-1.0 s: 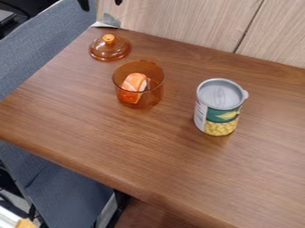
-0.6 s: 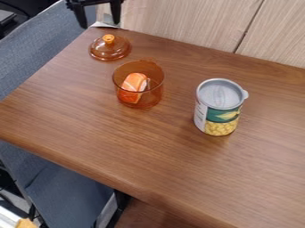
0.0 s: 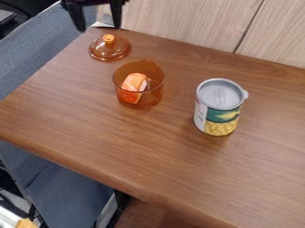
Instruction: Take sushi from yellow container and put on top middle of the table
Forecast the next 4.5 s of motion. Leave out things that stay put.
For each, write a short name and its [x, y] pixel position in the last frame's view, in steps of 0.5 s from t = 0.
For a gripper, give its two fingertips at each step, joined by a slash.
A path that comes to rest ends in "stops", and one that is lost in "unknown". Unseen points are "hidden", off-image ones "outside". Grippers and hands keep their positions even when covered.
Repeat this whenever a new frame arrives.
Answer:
orange salmon sushi: [133, 88] [133, 88] [132, 87] [130, 86] [132, 83] [130, 75] [140, 45] [176, 31] [201, 56] [202, 66]
black robot gripper: [82, 31]/[117, 28] [113, 53]/[149, 54] [119, 68]/[153, 70] [118, 83]/[148, 85] [121, 84]/[146, 86] [118, 78]/[143, 80] [128, 48]/[154, 50] [164, 34]/[190, 35] [189, 58]/[215, 61] [190, 71]/[218, 75]

